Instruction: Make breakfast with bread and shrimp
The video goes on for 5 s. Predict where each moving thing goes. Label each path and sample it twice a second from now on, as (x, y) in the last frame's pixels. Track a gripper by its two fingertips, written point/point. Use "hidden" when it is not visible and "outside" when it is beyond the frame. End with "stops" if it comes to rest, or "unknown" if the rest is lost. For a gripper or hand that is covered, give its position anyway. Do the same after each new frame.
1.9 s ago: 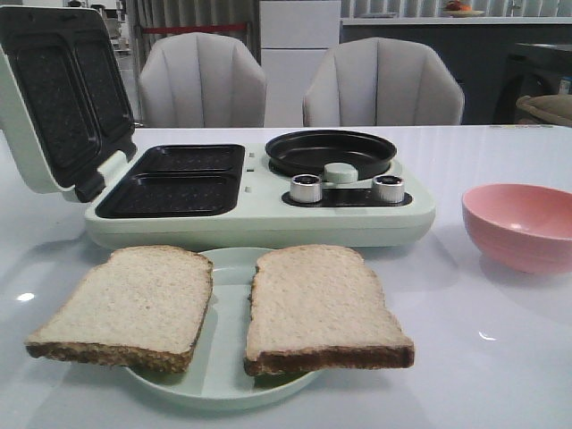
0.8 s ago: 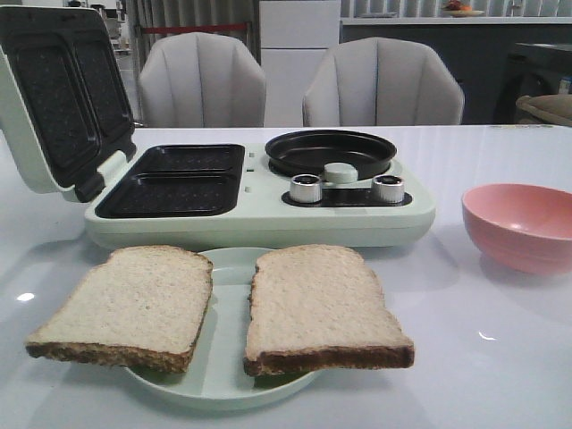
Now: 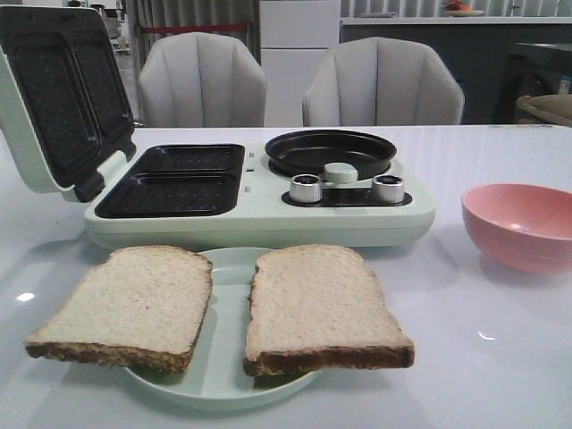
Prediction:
bread slice: (127, 307) (127, 307) (127, 307) (127, 307) (127, 307) (127, 307) (127, 307) (128, 298) (142, 253) (174, 177) (192, 125)
bread slice: (324, 311) (324, 311) (324, 311) (324, 311) (324, 311) (324, 311) (324, 311) (326, 311) (330, 311) (334, 312) (336, 313)
robot's left gripper: outside outside outside outside outside (13, 284)/outside (47, 298)/(27, 396) (79, 309)/(61, 393) (67, 338)/(63, 361) (72, 213)/(72, 235) (108, 68)/(111, 87)

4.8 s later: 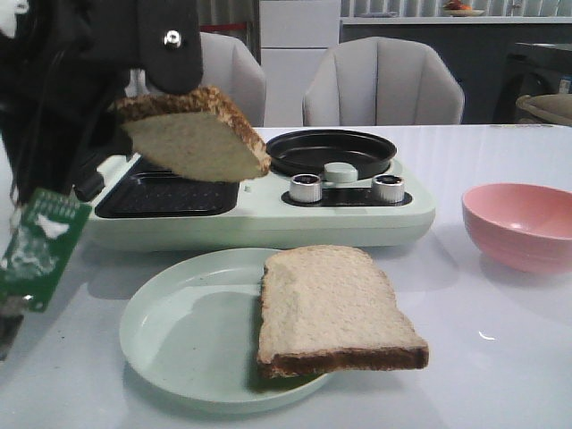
bread slice: (191, 134) (192, 113) (194, 92) (193, 105) (194, 125) (191, 143) (189, 154) stops
robot's left gripper: (106, 120)/(107, 141) (104, 30)/(107, 47) (128, 55)/(131, 68) (145, 101)/(148, 112) (147, 122)/(151, 133) (138, 130)/(150, 168) (123, 132)/(142, 172) (109, 34)/(143, 69) outside outside outside

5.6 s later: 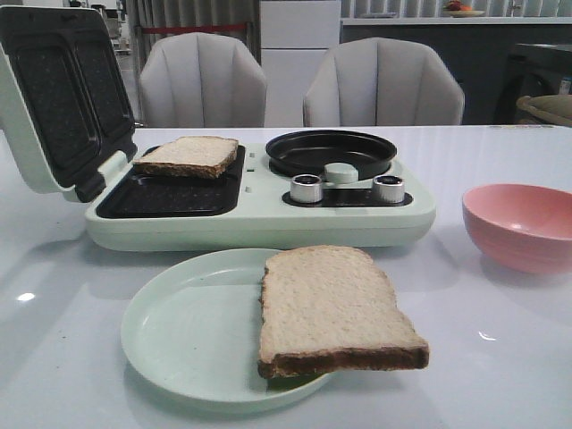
bread slice: (336, 313) (336, 313) (336, 313) (336, 313) (336, 313) (336, 313) (336, 313) (334, 284) (316, 241) (227, 172) (172, 138)
robot's right gripper: outside outside outside outside (509, 120)/(565, 143) (387, 221)/(432, 251) (348, 271)/(387, 303) (335, 271)/(354, 291) (322, 163)/(338, 183) (191, 47)/(209, 66) (177, 99)/(193, 114)

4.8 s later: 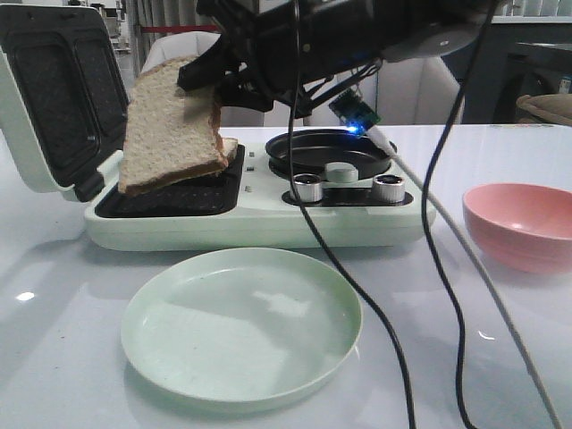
bread slice: (172, 130) (173, 153) (175, 172) (180, 176) stops
robot's right gripper: (179, 79)/(196, 94) (179, 123)/(197, 139) (173, 133)/(213, 155) (198, 19)/(244, 31) outside outside outside outside outside stops

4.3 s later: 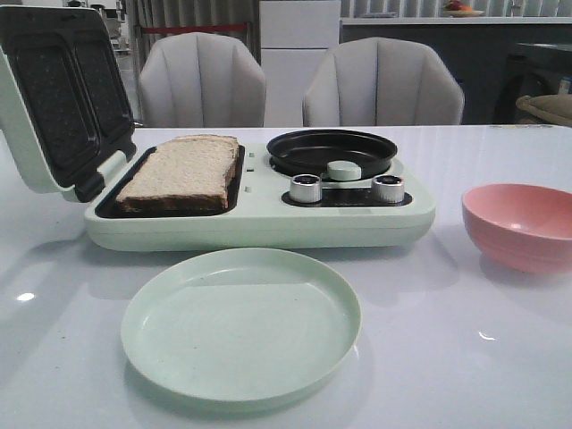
mint green sandwich maker lid: (64, 101) (64, 101) (64, 101) (64, 101) (64, 101) (64, 101) (64, 101) (64, 101) (67, 99) (108, 118) (173, 153)
robot's left gripper: outside outside outside outside outside outside outside outside (8, 66)/(26, 49) (94, 34)/(107, 22) (223, 121)/(232, 116)

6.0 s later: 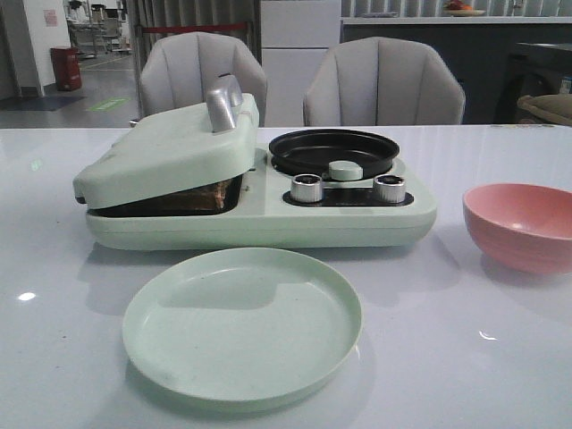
robot's right gripper: outside outside outside outside outside outside outside outside outside outside (558, 219)/outside

